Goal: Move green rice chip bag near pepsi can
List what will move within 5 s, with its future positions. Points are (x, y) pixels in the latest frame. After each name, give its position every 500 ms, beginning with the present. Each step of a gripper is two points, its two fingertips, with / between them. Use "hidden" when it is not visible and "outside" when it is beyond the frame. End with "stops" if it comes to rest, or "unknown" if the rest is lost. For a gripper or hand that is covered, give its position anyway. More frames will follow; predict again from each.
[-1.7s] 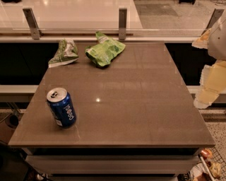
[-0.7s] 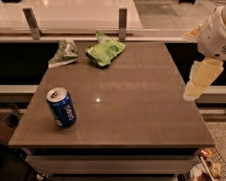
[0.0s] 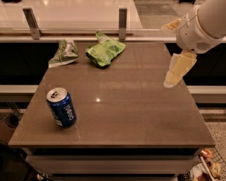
robot gripper: (167, 86)/(163, 27) (151, 80)/(149, 29) (138, 76)/(138, 29) (133, 73)/(136, 28) (127, 69)/(131, 26) (121, 63)/(124, 23) (114, 60)/(118, 22) (106, 59)/(114, 25) (99, 60)/(110, 29) (95, 63)/(106, 34) (93, 64)/(102, 40)

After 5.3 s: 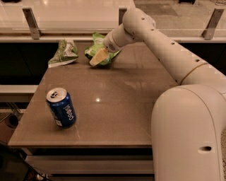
light green rice chip bag: (102, 50) (101, 50) (100, 50) (100, 49) (102, 46) (106, 43) (113, 39) (119, 36) (122, 39) (124, 45) (125, 51)
robot gripper: (91, 64)/(100, 44) (91, 62)/(96, 52) (91, 62)/(95, 53) (91, 61)/(95, 53) (94, 58)/(98, 49) (98, 54)/(102, 45) (105, 51)/(109, 41) (111, 48)/(114, 38) (114, 52)/(117, 40) (117, 58)/(119, 45) (119, 64)/(121, 50)

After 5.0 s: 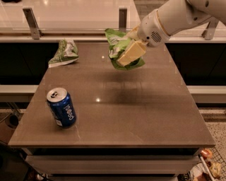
light green rice chip bag: (125, 51) (124, 50) (126, 51) (128, 53) (129, 57) (123, 68) (118, 79) (111, 88) (111, 88) (112, 93) (116, 107)
robot gripper: (119, 64)/(121, 50) (118, 63)/(120, 49) (120, 65)/(121, 50) (121, 69)/(122, 52) (122, 74)/(123, 56) (115, 84)/(117, 67) (109, 95)/(111, 77) (102, 104)/(104, 86) (102, 104)/(104, 86) (102, 106)/(106, 80) (102, 112)/(112, 64)

